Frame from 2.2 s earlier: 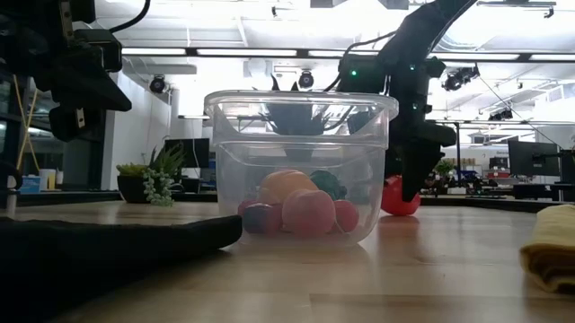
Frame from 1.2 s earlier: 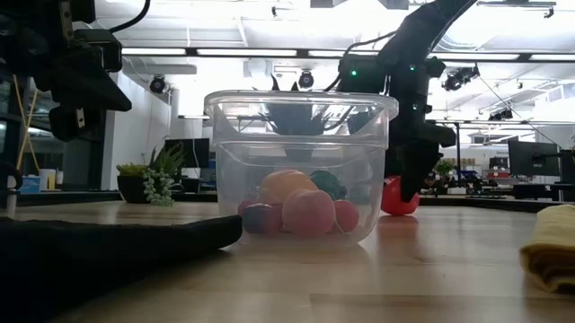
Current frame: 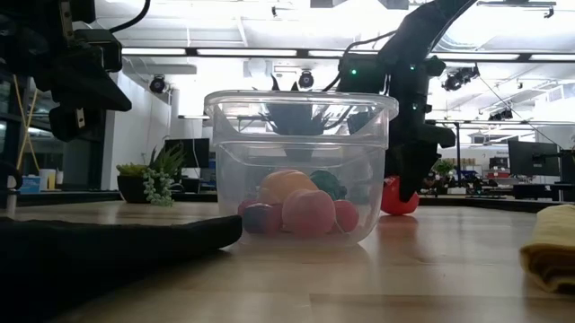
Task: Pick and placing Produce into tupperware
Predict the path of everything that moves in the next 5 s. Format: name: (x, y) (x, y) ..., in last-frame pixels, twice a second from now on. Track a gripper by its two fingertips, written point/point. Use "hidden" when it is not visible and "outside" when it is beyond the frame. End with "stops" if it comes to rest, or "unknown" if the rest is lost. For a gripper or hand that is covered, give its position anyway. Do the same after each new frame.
red apple: (398, 196) (399, 196) (399, 196) (400, 195) (401, 189) (406, 173) (407, 144) (401, 97) (390, 47) hidden hidden
robot's right gripper: (401, 202)/(386, 200) (401, 202)/(387, 200) (400, 202)/(387, 200) (399, 199)/(387, 197) (401, 194)/(389, 193) (405, 180)/(394, 180) (406, 146)/(398, 152) (397, 96)/(394, 109) (383, 24)/(381, 50) outside outside

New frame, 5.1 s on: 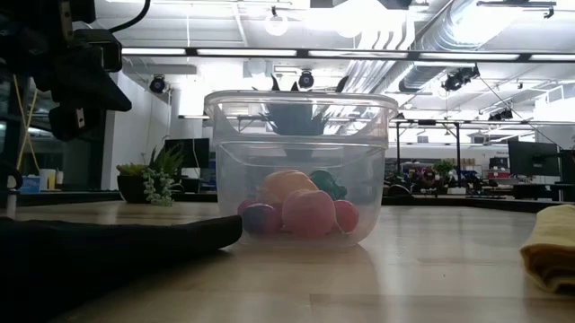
red apple: hidden hidden (332, 2) (328, 15) (321, 37) (312, 56) (300, 63) (294, 87) (292, 106) (291, 122) (292, 131)
robot's left gripper: (132, 109)/(132, 109) (133, 108)/(133, 108) (130, 21)/(130, 21) (83, 8)/(83, 8) (73, 23)/(73, 23) (59, 35)/(59, 35) (48, 40)/(48, 40) (44, 42)/(44, 42) (41, 40)/(41, 40) (36, 42)/(36, 42) (36, 42)/(36, 42)
robot's right gripper: outside outside outside outside/(321, 30) (318, 19)/(316, 58) (308, 40)/(307, 85) (294, 38)/(294, 85) (289, 68)/(288, 110) (286, 86)/(285, 124) (286, 112)/(286, 146) (286, 116)/(285, 147)

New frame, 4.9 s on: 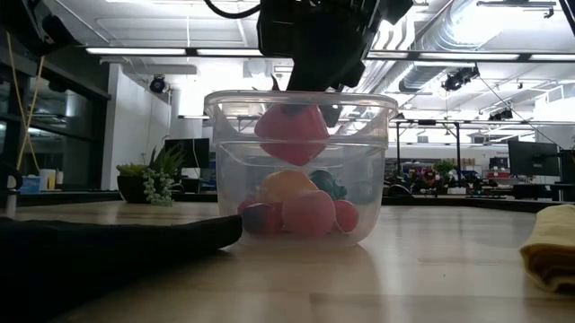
red apple: (292, 131) (292, 131) (296, 139) (317, 163) (317, 191) stops
small pink peach: (308, 214) (308, 214) (308, 214) (289, 214) (259, 214) stops
robot's left gripper: (36, 42)/(36, 42) (36, 42)/(36, 42) (36, 42)/(36, 42) (36, 42)/(36, 42) (37, 43)/(37, 42) (70, 8)/(70, 8) outside outside outside outside outside
robot's right gripper: (286, 116)/(285, 147) (287, 114)/(285, 147) (284, 112)/(285, 150) (266, 84)/(269, 124) (279, 81)/(281, 117) (266, 61)/(270, 96) outside/(261, 14) outside outside outside outside

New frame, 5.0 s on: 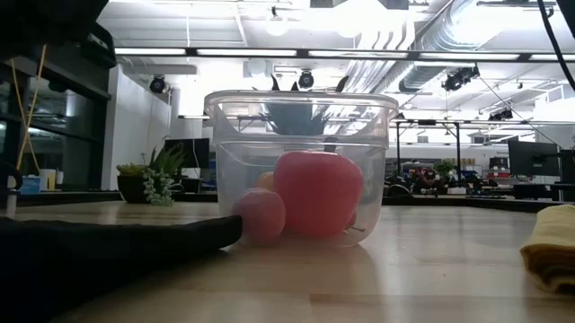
robot's left gripper: outside outside (116, 5)/(116, 5) (119, 26)/(119, 25) (118, 47)/(118, 47) (118, 47)/(118, 47) (118, 44)/(118, 44) (118, 47)/(118, 47) (118, 47)/(118, 47) (118, 47)/(118, 47) (105, 43)/(105, 43)
robot's right gripper: outside outside outside outside outside outside outside (440, 56)/(440, 56) (437, 93)/(437, 93) (438, 98)/(438, 98) (438, 99)/(438, 99)

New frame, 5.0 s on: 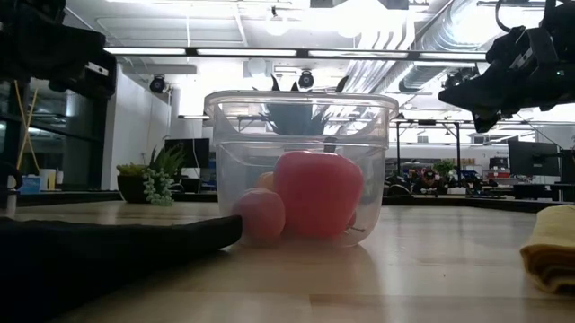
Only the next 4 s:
robot's left gripper: (105, 43)/(105, 43) (100, 42)/(100, 42) (91, 35)/(91, 35) stops

